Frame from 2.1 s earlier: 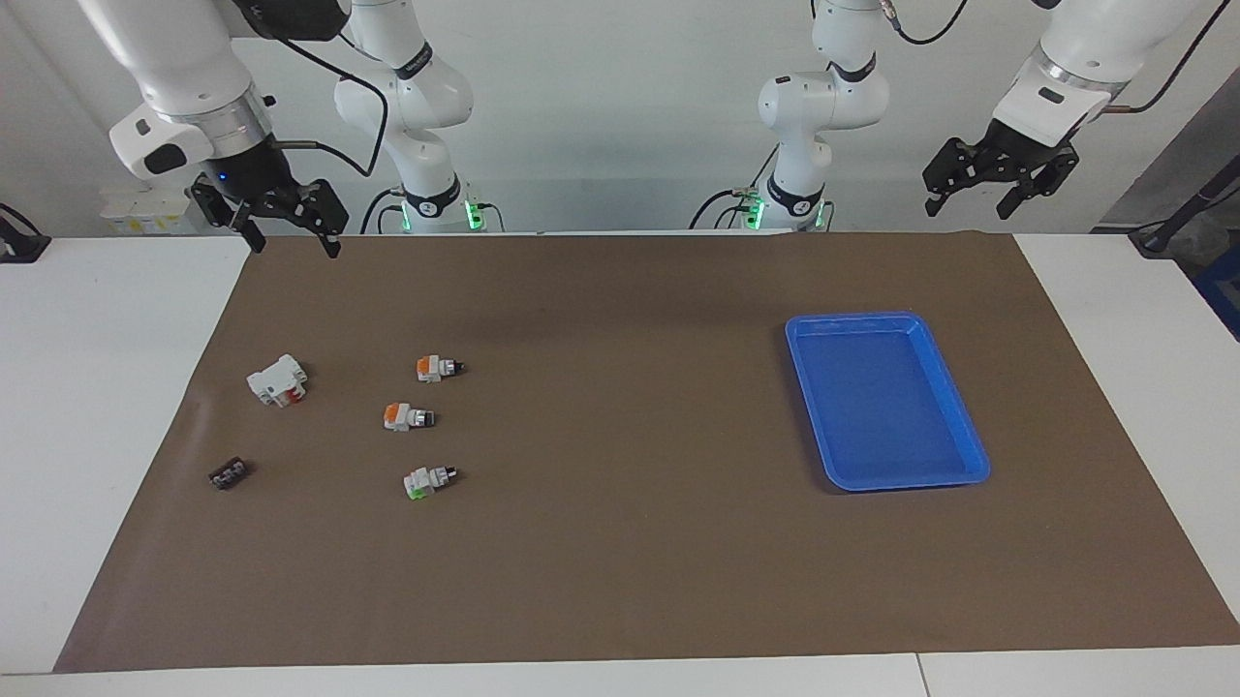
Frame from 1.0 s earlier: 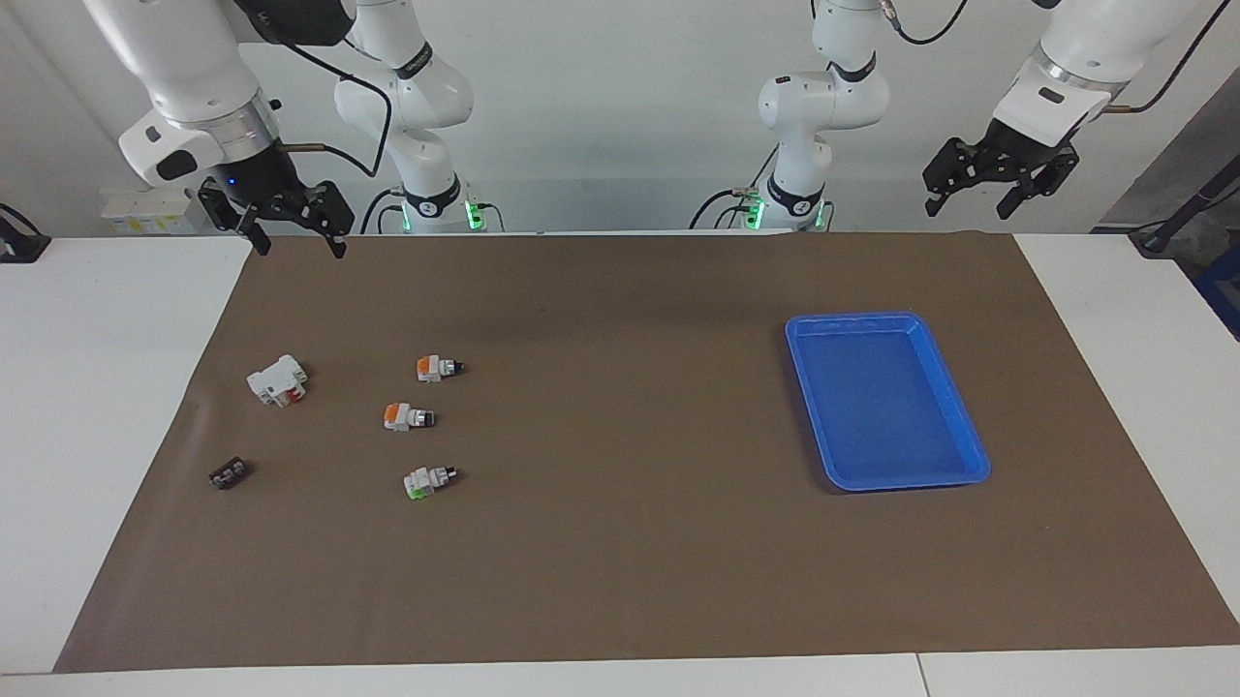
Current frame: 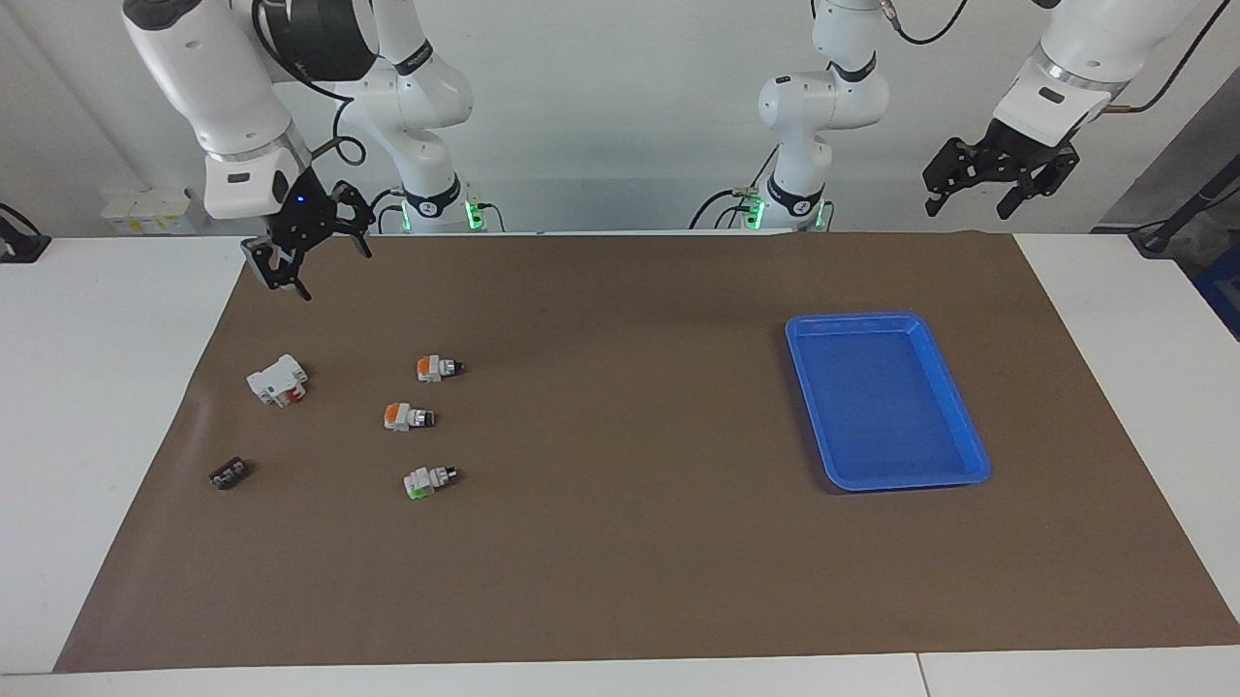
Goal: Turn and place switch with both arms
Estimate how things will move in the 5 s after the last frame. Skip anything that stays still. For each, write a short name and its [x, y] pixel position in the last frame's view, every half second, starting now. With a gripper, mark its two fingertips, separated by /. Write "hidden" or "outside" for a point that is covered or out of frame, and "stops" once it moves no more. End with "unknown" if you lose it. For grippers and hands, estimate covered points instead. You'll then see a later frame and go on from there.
white and orange selector switch with black knob: [438, 368] [438, 368] [438, 368] [438, 368] [438, 368] [438, 368] [438, 368] [450, 365] [512, 338] [599, 292] [677, 249]
robot's left gripper: [935, 210]/[1003, 211] [935, 210]/[1003, 210] [935, 210]/[1003, 210] [935, 210]/[1003, 210] [935, 210]/[1003, 210] [935, 210]/[1003, 210] [935, 210]/[1003, 210] [935, 210]/[1003, 210] [933, 209]/[1001, 210] [915, 187]/[982, 188] [881, 186]/[937, 179]
robot's right gripper: [340, 313]/[383, 270] [399, 349]/[413, 302] [423, 369]/[425, 323] [431, 376]/[430, 333] [434, 384]/[432, 342] [435, 389]/[434, 350] [435, 392]/[431, 358] [443, 386]/[440, 369] [500, 360]/[496, 342] [592, 312]/[590, 294] [670, 274]/[668, 257]

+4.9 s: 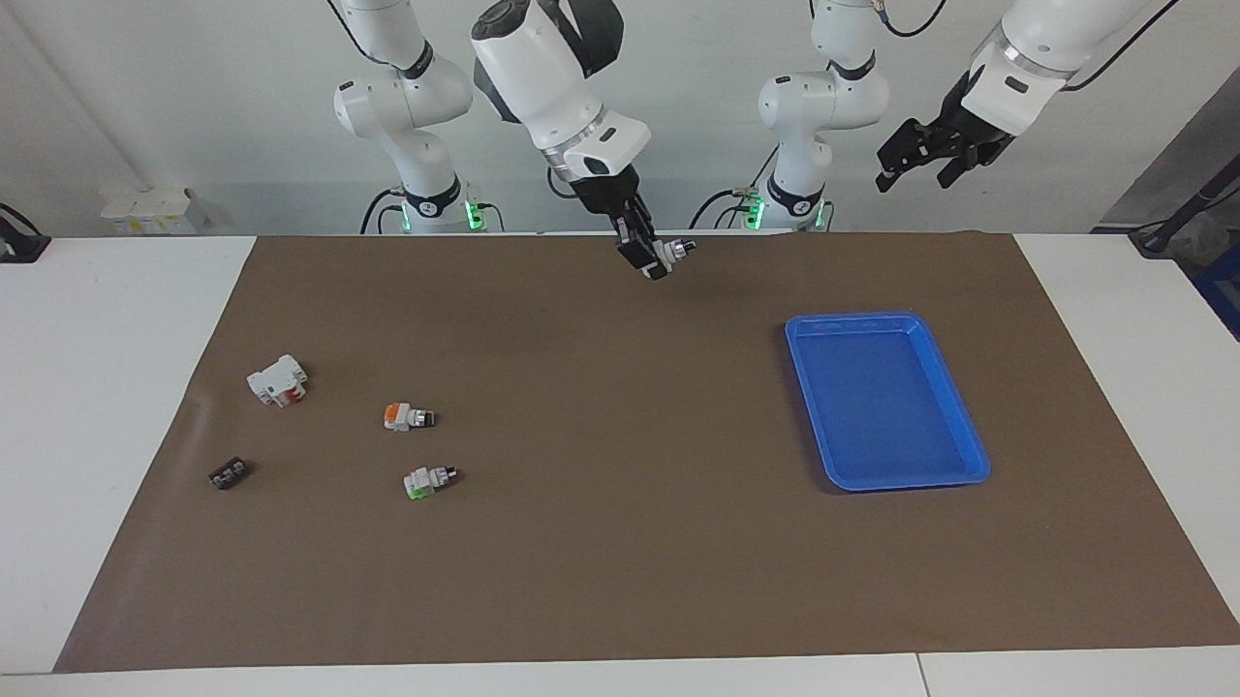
white and orange selector switch with black knob: [668, 254] [730, 221] [743, 209] [748, 206] stops
robot's left gripper: [885, 185]/[944, 180] [865, 199]/[894, 175] [818, 223]/[820, 181] [816, 241]/[800, 198] [794, 228]/[778, 186] [817, 229]/[797, 186] [797, 218]/[787, 189] [784, 208]/[775, 180] [776, 203]/[770, 181] [776, 203]/[771, 187] [776, 201]/[773, 194]
robot's right gripper: [660, 277]/[658, 260] [721, 245]/[719, 229] [733, 236]/[731, 221] [737, 232]/[735, 218] [740, 230]/[739, 215] stops

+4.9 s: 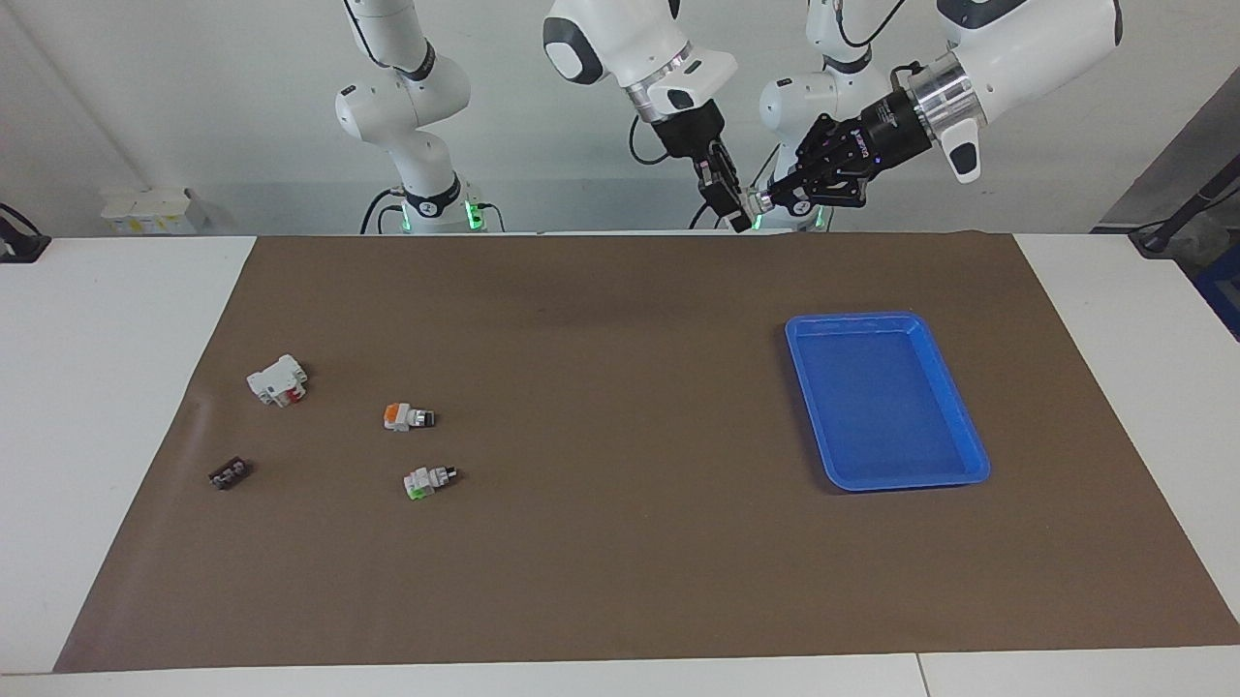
white and orange selector switch with black knob: [756, 203] [756, 203] [756, 203] [756, 203] [756, 203] [756, 205] [756, 206] [756, 208] [774, 231] [806, 270] [825, 296]
robot's left gripper: [776, 201]/[773, 194] [775, 201]/[773, 194] [774, 201]/[773, 196] [772, 200]/[774, 198] [771, 198]/[774, 200] [771, 197]/[775, 202] [771, 197]/[775, 202] [767, 195]/[771, 201] [779, 204]/[784, 209] [817, 248]/[823, 251] [849, 288]/[855, 291]
robot's right gripper: [745, 229]/[744, 214] [745, 229]/[744, 214] [744, 230]/[743, 215] [744, 231]/[743, 216] [744, 231]/[743, 216] [744, 231]/[742, 216] [744, 232]/[743, 216] [741, 235]/[740, 206] [723, 244]/[725, 208] [616, 287]/[639, 245] [449, 346]/[503, 307]

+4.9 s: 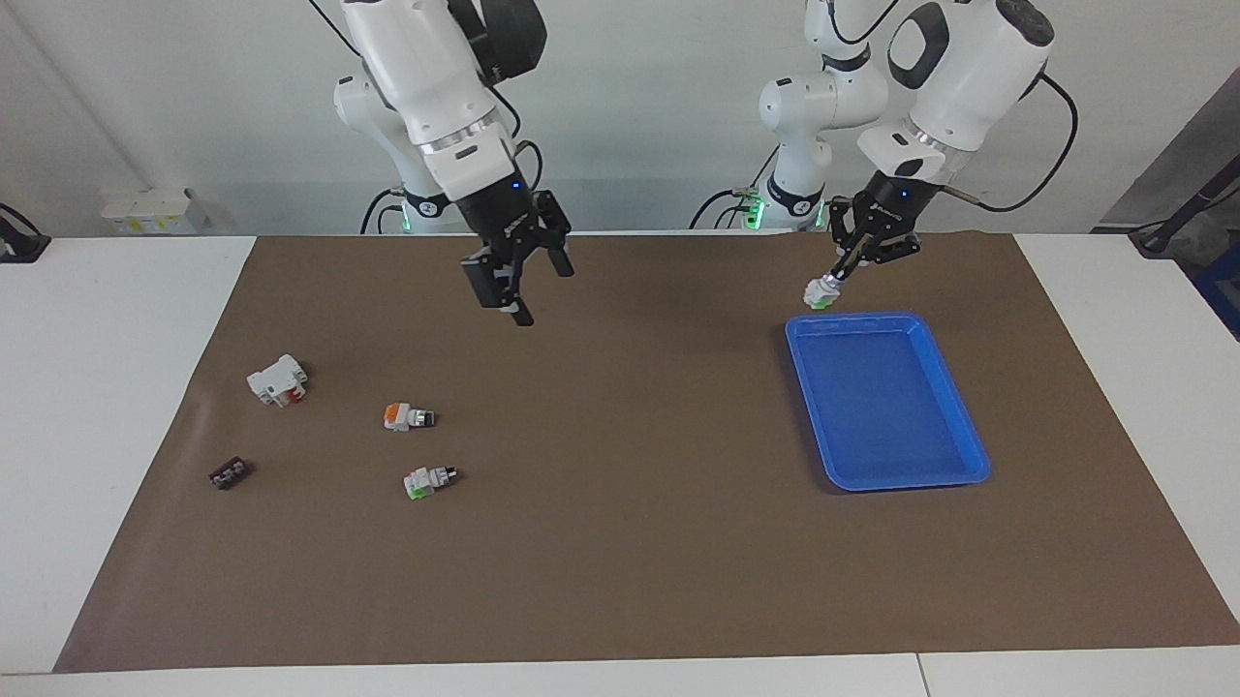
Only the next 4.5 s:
white and orange selector switch with black knob: [823, 290] [832, 330] [835, 354] stops
robot's left gripper: [847, 284]/[854, 287] [855, 315]/[861, 317] [842, 339]/[858, 348] [843, 310]/[894, 336] [862, 294]/[921, 301] [911, 262]/[978, 270] [929, 228]/[999, 235] [930, 220]/[999, 222] stops
robot's right gripper: [469, 341]/[518, 299] [343, 354]/[422, 333] [248, 281]/[324, 279] [254, 264]/[328, 265] [254, 253]/[325, 256] [266, 252]/[338, 254] [271, 248]/[343, 250] stops

